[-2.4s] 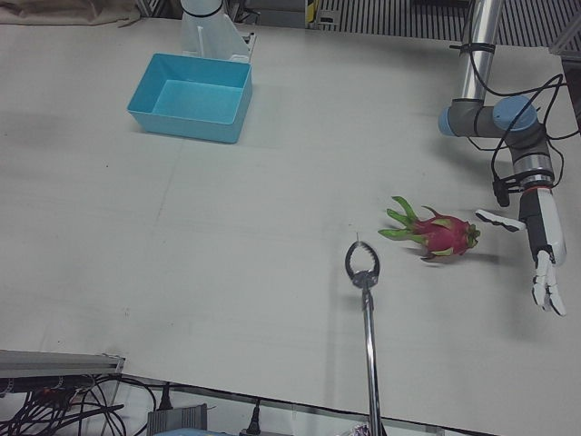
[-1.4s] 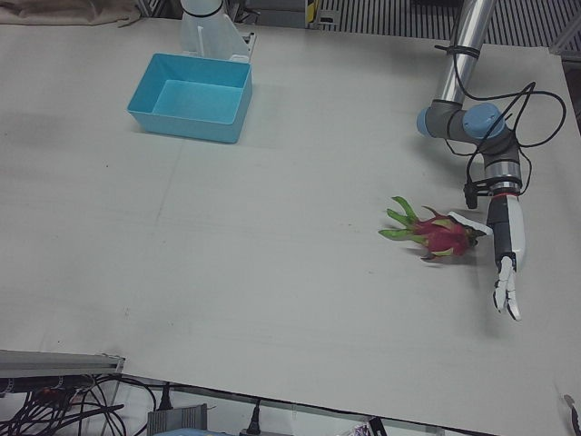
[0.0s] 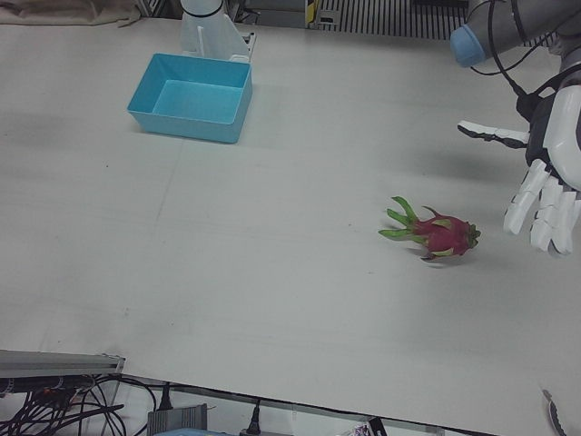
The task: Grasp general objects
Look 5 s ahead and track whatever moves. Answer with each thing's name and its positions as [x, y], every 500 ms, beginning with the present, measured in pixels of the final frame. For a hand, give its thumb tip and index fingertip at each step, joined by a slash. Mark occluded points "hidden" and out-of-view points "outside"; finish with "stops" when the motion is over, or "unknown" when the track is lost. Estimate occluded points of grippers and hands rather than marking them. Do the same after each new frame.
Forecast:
five-fingered robot hand: [458, 125]/[509, 231] [448, 146]/[482, 240] [437, 167]/[455, 249] [434, 179]/[441, 253] [434, 186]/[433, 255] [432, 189]/[425, 254] [427, 190]/[418, 255] [421, 194]/[416, 261] [416, 197]/[413, 267] [417, 200]/[415, 269] [417, 204]/[421, 265]

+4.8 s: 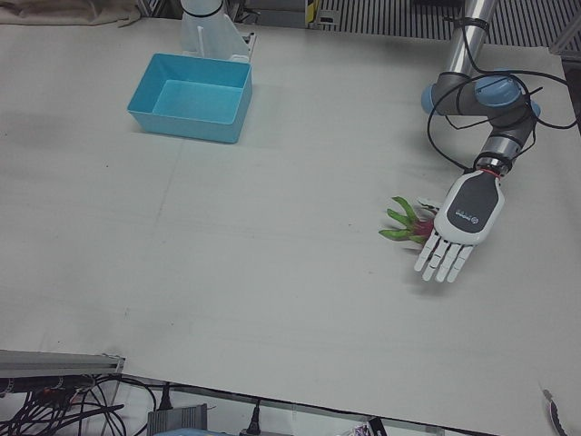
pink dragon fruit with green leaves: [436, 233] [439, 230] [443, 228] [427, 216] [408, 202] [386, 186] [364, 169] [346, 154] [335, 142] [319, 124] [295, 100]
five-fingered robot hand: [418, 201]/[417, 270] [416, 208]/[426, 259] [413, 214]/[436, 249] [403, 209]/[421, 237] [392, 202]/[402, 225] [372, 187]/[375, 208] [351, 172]/[347, 191] [333, 157]/[325, 176] [321, 145]/[314, 162] [303, 127]/[296, 144] [280, 103]/[271, 119]

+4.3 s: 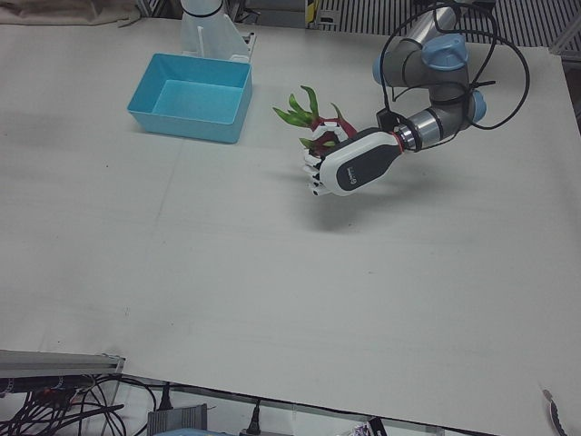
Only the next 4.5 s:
pink dragon fruit with green leaves: [329, 134] [305, 110] [280, 86] [242, 67] [203, 47] [185, 40] [176, 38] [178, 56] [181, 75] [182, 86]
five-fingered robot hand: [313, 137]/[307, 154] [289, 113]/[281, 129] [265, 89]/[255, 104] [223, 69]/[215, 84] [182, 49]/[174, 64] [163, 41]/[156, 57] [153, 39]/[147, 55] [161, 28]/[134, 58] [169, 16]/[121, 61] [174, 9]/[113, 63]

